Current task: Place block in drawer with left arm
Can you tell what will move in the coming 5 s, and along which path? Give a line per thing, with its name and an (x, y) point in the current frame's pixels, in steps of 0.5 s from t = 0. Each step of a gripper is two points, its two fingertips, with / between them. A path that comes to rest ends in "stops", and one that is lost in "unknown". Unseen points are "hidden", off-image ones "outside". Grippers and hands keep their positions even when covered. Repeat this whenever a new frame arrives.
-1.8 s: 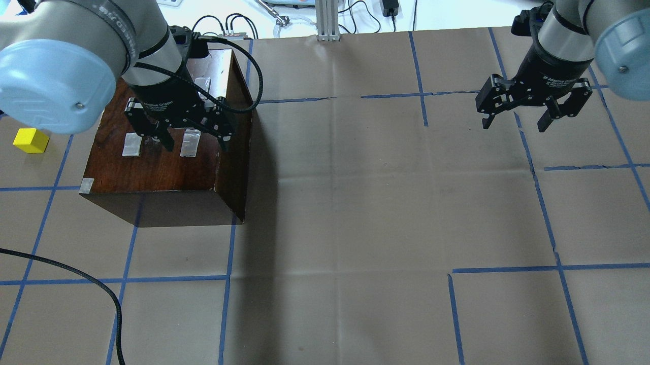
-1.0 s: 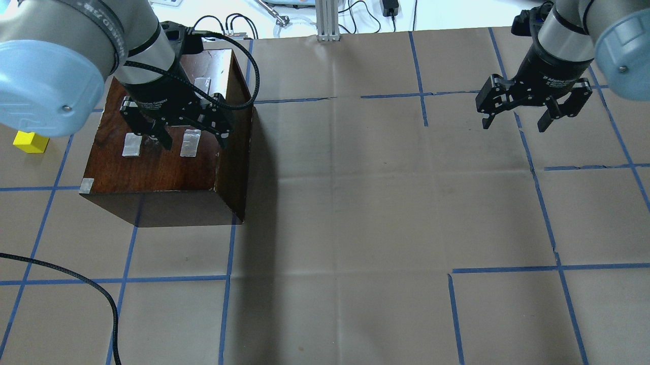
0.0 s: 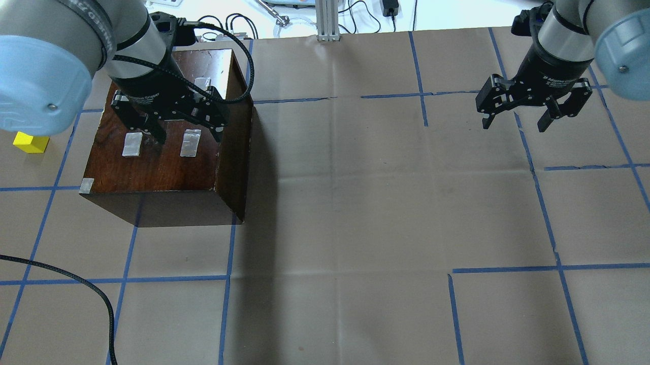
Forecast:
robot's left gripper: (167, 139)/(218, 137) (130, 133)/(181, 128) (48, 136)/(95, 130) (25, 126)/(66, 122) (48, 134)/(82, 128) (62, 133)/(92, 127) (74, 131)/(102, 123) (72, 134)/(99, 125) (76, 137)/(103, 128) (81, 140)/(106, 130) (82, 141)/(108, 132)

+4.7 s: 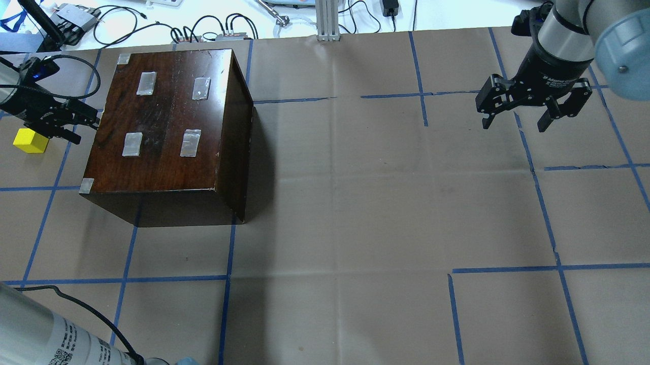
wooden drawer: (165, 138) (159, 138) (154, 138) (143, 138) (133, 138) (124, 138) (119, 138) (112, 138) (106, 138) stops
robot's left gripper: (82, 140)/(107, 131) (79, 141)/(106, 133) (66, 145)/(95, 139) (53, 147)/(83, 141) (41, 151)/(71, 145) (31, 156)/(62, 149) (26, 160)/(56, 152) (17, 161)/(48, 153) (8, 155)/(38, 149) outside/(14, 137) outside/(12, 134)

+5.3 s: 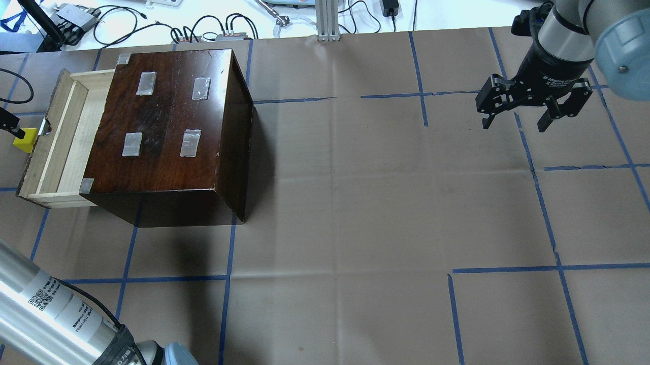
yellow block: (31, 141) (31, 141) (31, 141) (21, 137) (11, 133) hidden hidden (54, 131) (68, 134) (79, 135) (83, 134)
robot's left gripper: outside/(22, 136) (2, 137)/(32, 135) (19, 139)/(47, 137) (23, 138)/(40, 137) outside/(2, 121) outside (20, 124)/(43, 123) (58, 132)/(79, 130) (77, 136)/(97, 135) (79, 133)/(99, 132) (83, 133)/(103, 131)

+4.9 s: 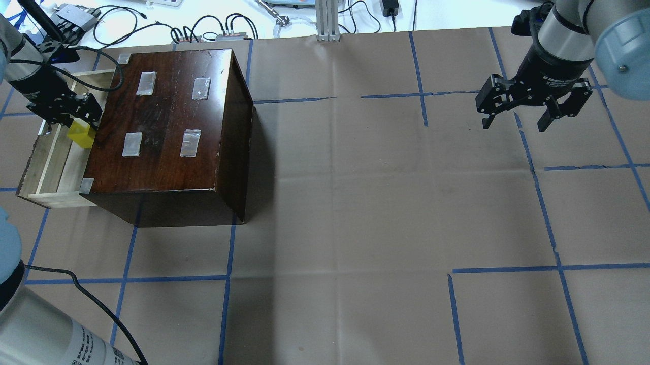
robot's left gripper: (83, 132)/(102, 131) (84, 133)/(104, 132) (76, 130)/(104, 128) (61, 119)/(91, 118) (60, 98)/(101, 98) (148, 102)/(193, 101) (181, 115)/(226, 113) (176, 116)/(221, 116) stops

